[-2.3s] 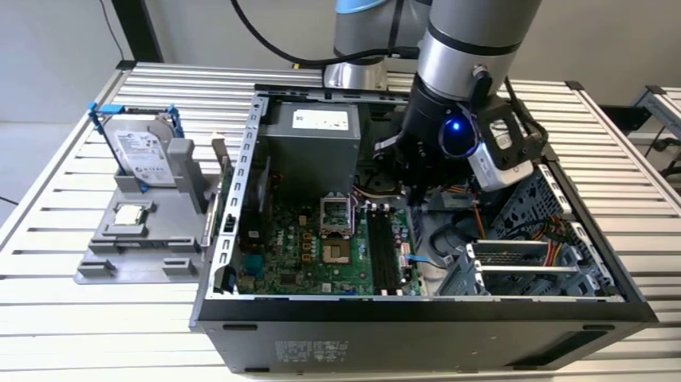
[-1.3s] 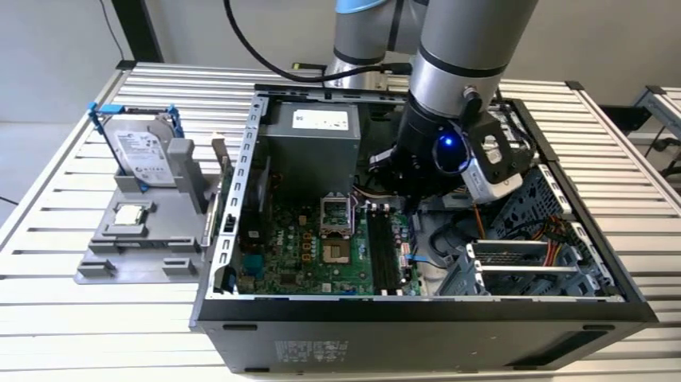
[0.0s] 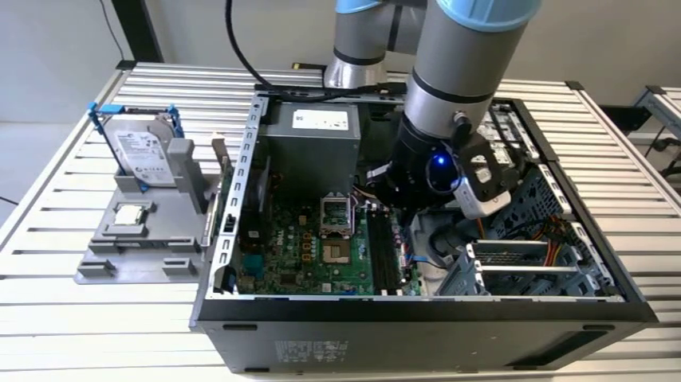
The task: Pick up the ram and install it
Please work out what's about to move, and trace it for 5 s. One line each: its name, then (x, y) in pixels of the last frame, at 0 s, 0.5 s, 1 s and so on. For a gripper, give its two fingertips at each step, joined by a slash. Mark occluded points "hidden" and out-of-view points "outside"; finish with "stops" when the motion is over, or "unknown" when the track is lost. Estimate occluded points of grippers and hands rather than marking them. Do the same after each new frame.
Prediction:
RAM stick: (405, 220) (404, 225) (402, 230) (401, 235) (401, 236) stops
black two-finger gripper: (401, 219)/(409, 219) (400, 223)/(407, 223) (398, 228)/(406, 228) (397, 232)/(404, 232) (397, 234)/(404, 234) stops

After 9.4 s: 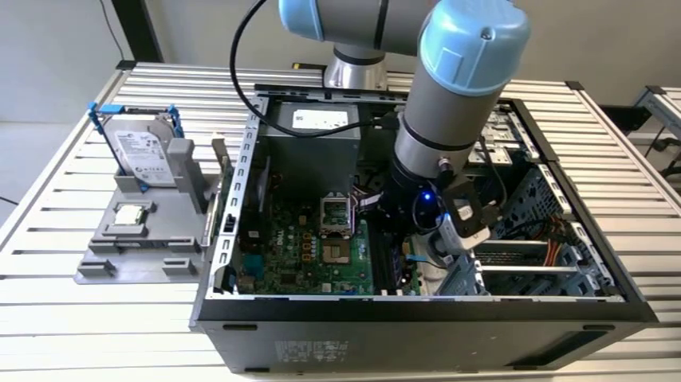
black two-finger gripper: (393, 245)/(400, 245) (391, 245)/(402, 245) (389, 246)/(404, 246) (387, 246)/(405, 246) (389, 240)/(407, 240) (390, 234)/(409, 234) (392, 227)/(411, 227) (394, 224)/(411, 224) (396, 222)/(411, 222) stops

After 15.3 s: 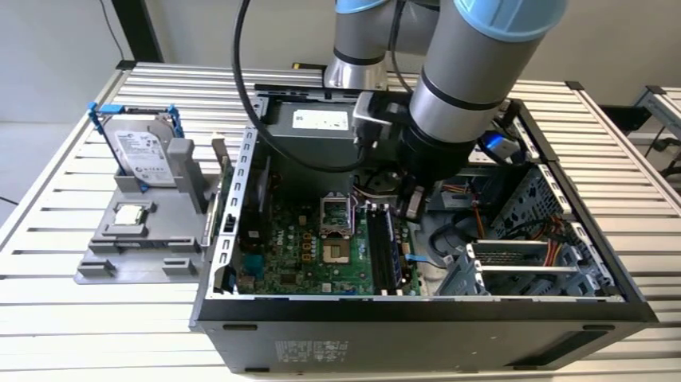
black two-finger gripper: (405, 222)/(408, 218) (406, 222)/(408, 218) (406, 222)/(408, 218) (407, 222)/(408, 218) (408, 222)/(408, 218) (407, 224)/(407, 220) (407, 226)/(407, 222) (407, 228)/(407, 224) (406, 233)/(406, 228) (405, 238)/(405, 234) (404, 243)/(404, 239)

